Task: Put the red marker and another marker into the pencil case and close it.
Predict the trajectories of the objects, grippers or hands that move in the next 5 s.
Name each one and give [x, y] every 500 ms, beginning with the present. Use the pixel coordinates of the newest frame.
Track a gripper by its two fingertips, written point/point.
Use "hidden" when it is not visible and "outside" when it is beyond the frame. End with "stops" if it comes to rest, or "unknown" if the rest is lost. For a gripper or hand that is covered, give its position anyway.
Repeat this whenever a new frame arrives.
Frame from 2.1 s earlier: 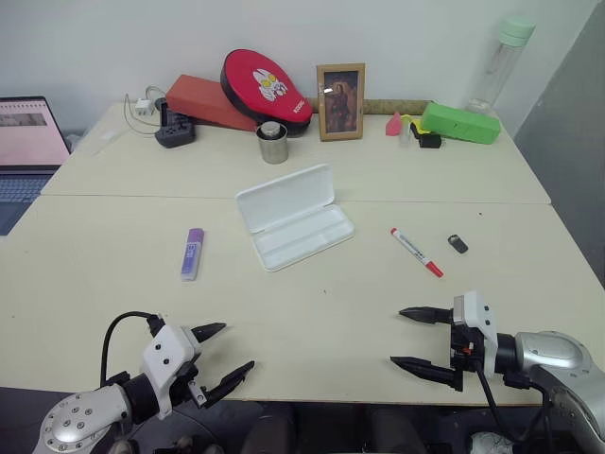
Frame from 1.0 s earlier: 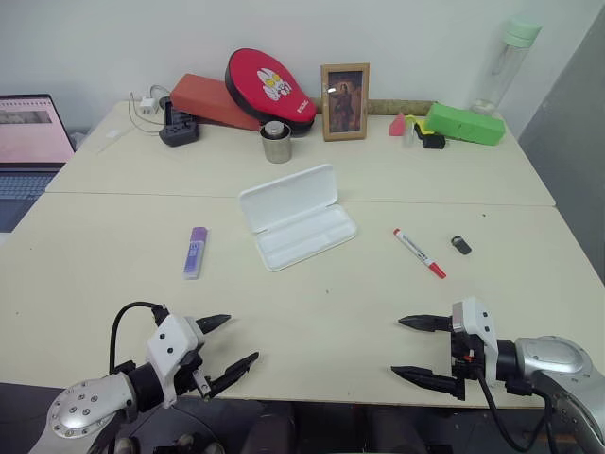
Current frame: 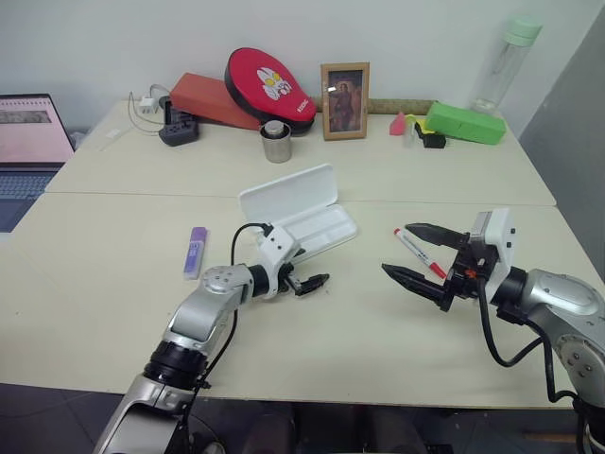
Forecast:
white plastic pencil case: [297, 219] [303, 228] [310, 239] [318, 251] [319, 255] stops
red and white marker: [419, 253] [419, 253] [419, 253] [419, 253] [419, 253] [419, 253] [417, 253] [415, 253] [413, 253] [381, 256] [338, 261]
left gripper: [305, 251]/[329, 275] [314, 259]/[331, 277] [320, 274]/[328, 284] [325, 288]/[329, 297] [329, 285]/[333, 304] [333, 282]/[337, 312] [338, 256]/[349, 294] [342, 230]/[359, 271] [345, 204]/[370, 248] [308, 222]/[332, 264] [263, 244]/[286, 285]
right gripper: [405, 226]/[382, 265] [408, 229]/[387, 271] [415, 233]/[396, 277] [418, 239]/[400, 285] [418, 245]/[400, 290] [418, 251]/[401, 295] [418, 251]/[404, 283] [418, 252]/[408, 270] [418, 253]/[411, 257] [386, 254]/[382, 261] [344, 257]/[343, 266]

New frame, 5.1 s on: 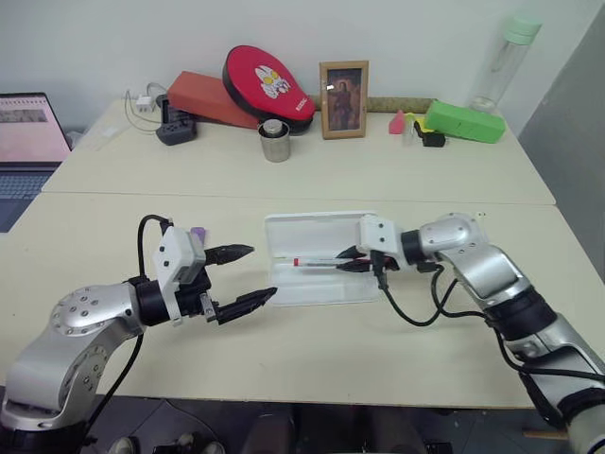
red and white marker: [330, 262] [322, 273] [320, 274] [320, 273] [320, 275] [320, 276] [320, 276] [320, 276] [320, 276] [320, 280] [319, 283]
purple highlighter marker: [194, 253] [188, 254] [188, 254] [188, 254] [188, 254] [187, 254] [194, 257] [247, 269] [298, 284] [300, 289] [302, 295]
left gripper: [254, 249]/[277, 289] [255, 249]/[280, 290] [249, 240]/[276, 278] [212, 231]/[246, 253] [186, 245]/[226, 252] [172, 254]/[207, 252] [185, 256]/[205, 257] [243, 263]/[256, 276] [296, 275]/[301, 295] [300, 273]/[304, 299] [305, 271]/[307, 304]
right gripper: [336, 257]/[336, 267] [325, 265]/[326, 276] [319, 256]/[321, 279] [306, 229]/[310, 282] [312, 219]/[310, 269] [316, 212]/[310, 261] [323, 209]/[316, 256] [349, 212]/[341, 259] [372, 231]/[361, 276] [375, 232]/[363, 278] [379, 234]/[365, 279]

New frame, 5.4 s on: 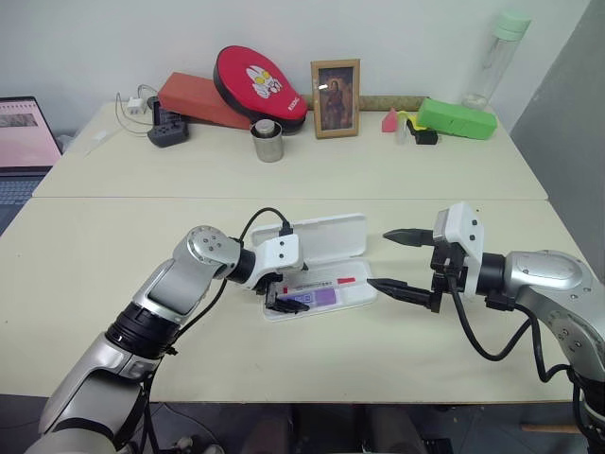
small black USB drive: hidden [456, 243] [456, 243] [456, 243] [424, 252] [378, 269] [356, 290] [355, 294] [353, 293] stops
left gripper: [308, 269]/[310, 307] [323, 255]/[327, 296] [355, 231]/[366, 274] [367, 206]/[387, 248] [341, 210]/[360, 253] [307, 233]/[320, 278] [295, 244]/[307, 291] [289, 240]/[304, 284] [263, 230]/[286, 269] [238, 219]/[269, 254] [222, 212]/[259, 243]
right gripper: [382, 236]/[367, 280] [407, 218]/[385, 254] [446, 223]/[422, 243] [457, 236]/[441, 244] [421, 247]/[413, 254] [371, 264]/[369, 273] [350, 283]/[349, 295] [347, 272]/[346, 291] [338, 239]/[336, 255] [329, 206]/[326, 219] [321, 196]/[319, 202]

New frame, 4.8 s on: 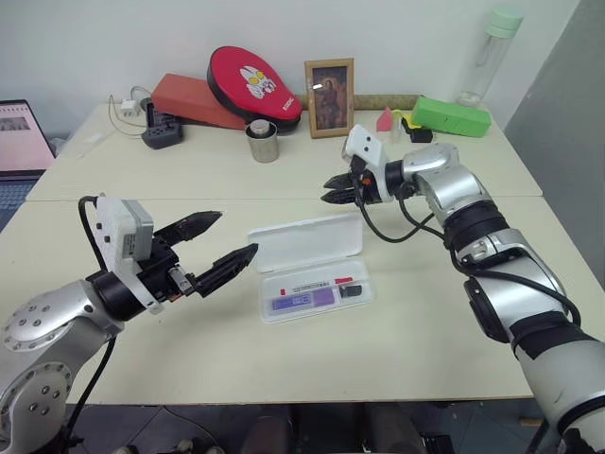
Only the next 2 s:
white plastic pencil case: [314, 267] [314, 267] [314, 277] [315, 286] [315, 289]
left gripper: [222, 213]/[258, 245] [222, 210]/[259, 242] [232, 214]/[267, 248] [247, 224]/[275, 262] [249, 225]/[274, 260]
right gripper: [323, 186]/[320, 198] [321, 204]/[319, 208] [322, 227]/[321, 231] [329, 249]/[328, 253] [337, 263]/[336, 267]

